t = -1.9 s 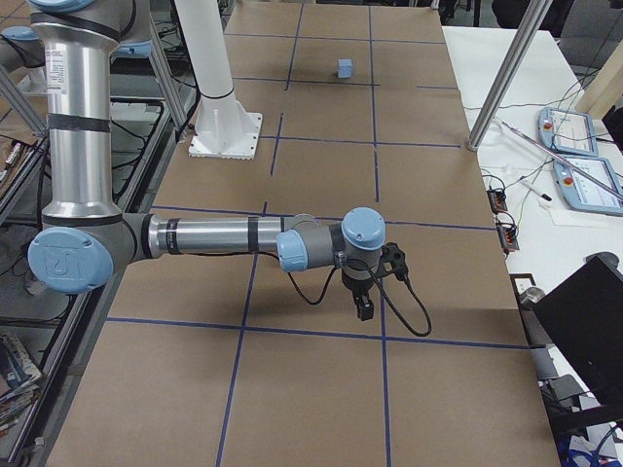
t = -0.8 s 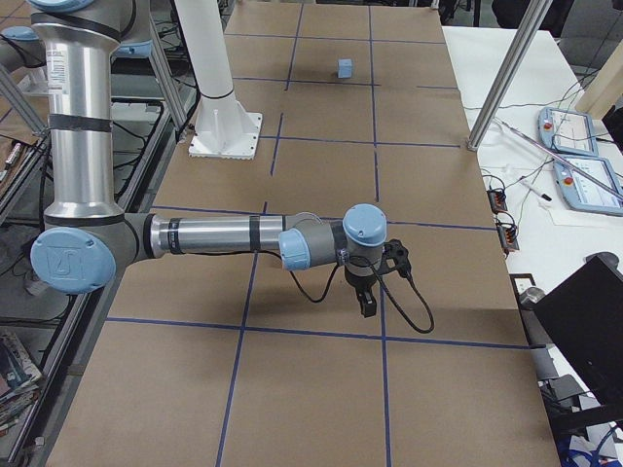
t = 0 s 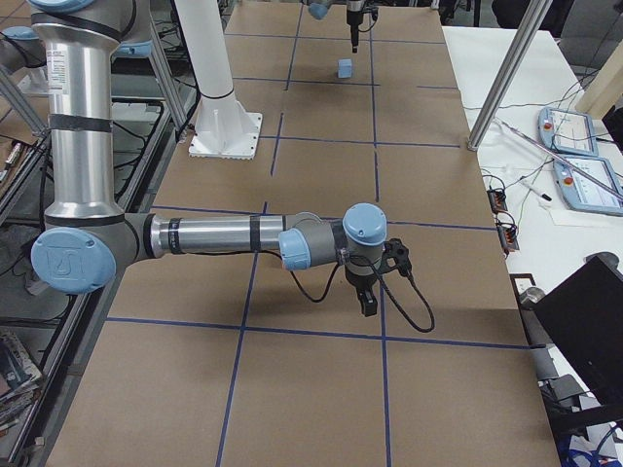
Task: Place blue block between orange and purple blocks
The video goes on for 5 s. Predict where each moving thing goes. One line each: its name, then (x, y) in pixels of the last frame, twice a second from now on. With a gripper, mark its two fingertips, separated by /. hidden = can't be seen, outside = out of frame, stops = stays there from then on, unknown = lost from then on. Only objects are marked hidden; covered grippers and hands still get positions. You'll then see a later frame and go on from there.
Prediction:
light blue block: (345, 68) (345, 68) (345, 68) (346, 76) (348, 92) (350, 108) (347, 118) (345, 128) (343, 135) stops
left gripper: (354, 53)/(354, 49) (350, 62)/(350, 57) (345, 71)/(345, 65) (344, 84)/(344, 77) (346, 99)/(346, 91) (348, 113)/(348, 105) (352, 114)/(352, 107) (357, 114)/(357, 109) (362, 98)/(362, 93) (367, 44)/(367, 40) (370, 12)/(370, 8)
right gripper: (370, 315)/(369, 309) (369, 316)/(368, 311) (368, 318)/(367, 312) (368, 318)/(367, 312) (368, 318)/(367, 312) (368, 317)/(367, 311) (369, 317)/(368, 311) (369, 316)/(368, 311) (371, 304)/(370, 298) (375, 264)/(374, 257) (373, 223)/(372, 217)

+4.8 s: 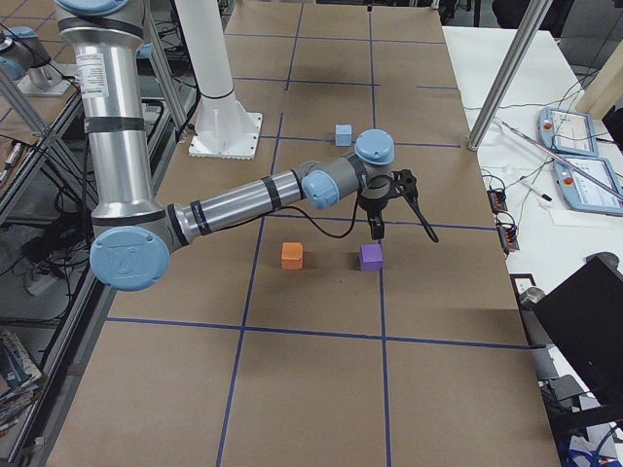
light blue block: (343, 135) (343, 135) (343, 135) (343, 135) (343, 135) (345, 137) (352, 143) (359, 149) (362, 171) (355, 231) (345, 243)
right gripper: (378, 239)/(376, 233) (367, 199)/(365, 192) (356, 158)/(355, 152) (347, 129)/(347, 123) (346, 136)/(346, 129) (347, 142)/(347, 134) (354, 148)/(354, 140) (360, 154)/(360, 146) (363, 178)/(363, 168) (359, 239)/(357, 228) (348, 251)/(347, 240)

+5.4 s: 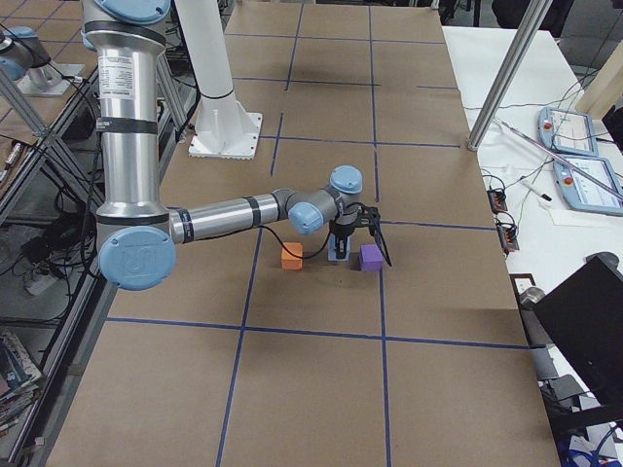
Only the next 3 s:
right gripper: (341, 258)/(340, 246) (346, 262)/(345, 251) (351, 266)/(350, 256) (354, 274)/(353, 264) (351, 291)/(351, 282) (349, 306)/(349, 299) (349, 306)/(349, 298)

